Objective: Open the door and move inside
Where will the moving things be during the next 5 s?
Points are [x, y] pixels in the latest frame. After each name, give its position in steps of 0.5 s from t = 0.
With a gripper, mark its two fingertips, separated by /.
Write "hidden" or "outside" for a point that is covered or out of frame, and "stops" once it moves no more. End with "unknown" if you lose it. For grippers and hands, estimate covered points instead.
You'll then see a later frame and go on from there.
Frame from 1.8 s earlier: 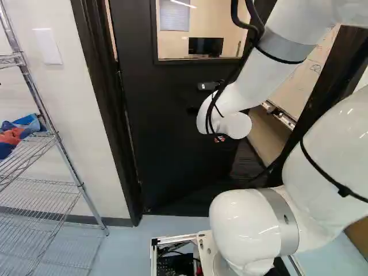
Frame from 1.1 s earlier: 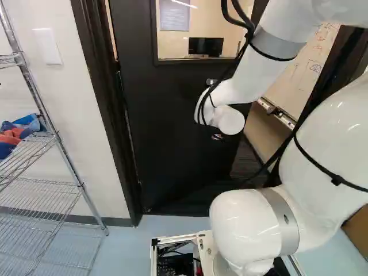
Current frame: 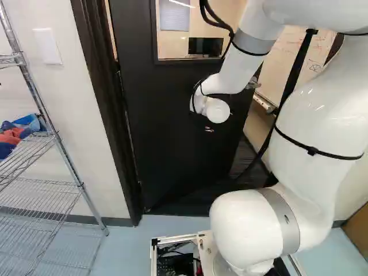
black door with window: [185, 95] [182, 93] [178, 91] [175, 91] [172, 90] [170, 90] [167, 89] [163, 89] [160, 89] [157, 88] [153, 88]
robot's right gripper: [202, 99]/[223, 106] [199, 97]/[219, 104] [195, 96]/[215, 102] [192, 94]/[211, 100] [187, 93]/[207, 98] [183, 92]/[202, 96] [179, 91]/[198, 94] [175, 89]/[194, 93] [171, 89]/[189, 91] [166, 89]/[185, 90] [162, 89]/[180, 89]

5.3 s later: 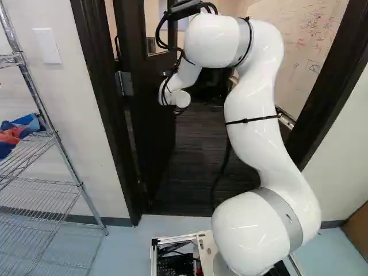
black door with window: [151, 88] [147, 88] [144, 88] [141, 89] [139, 89] stops
robot's right gripper: [159, 89]/[177, 89] [154, 90]/[172, 89] [149, 91]/[167, 88] [145, 91]/[163, 88] [145, 91]/[163, 88] [152, 91]/[170, 88] [159, 92]/[177, 89] [166, 93]/[185, 90] [172, 95]/[191, 92] [178, 97]/[198, 95] [183, 99]/[204, 97]

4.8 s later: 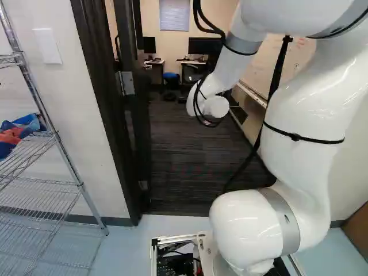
black door with window: [136, 89] [136, 89] [136, 89] [136, 89] [136, 89] [136, 89] [135, 90] [133, 92] [130, 96] [123, 103] [109, 111]
robot's right gripper: [181, 98]/[202, 96] [184, 100]/[205, 98] [184, 102]/[206, 100] [186, 107]/[208, 106] [188, 116]/[212, 114] [190, 122]/[214, 121] stops

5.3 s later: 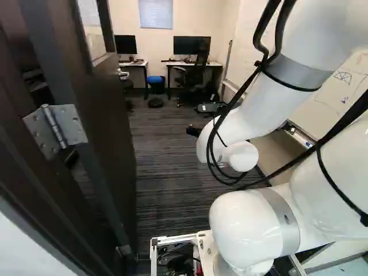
black door with window: [94, 118] [71, 129] [58, 139] [54, 145] [50, 151] [45, 158] [39, 178] [34, 211] [29, 241] [21, 258] [11, 267]

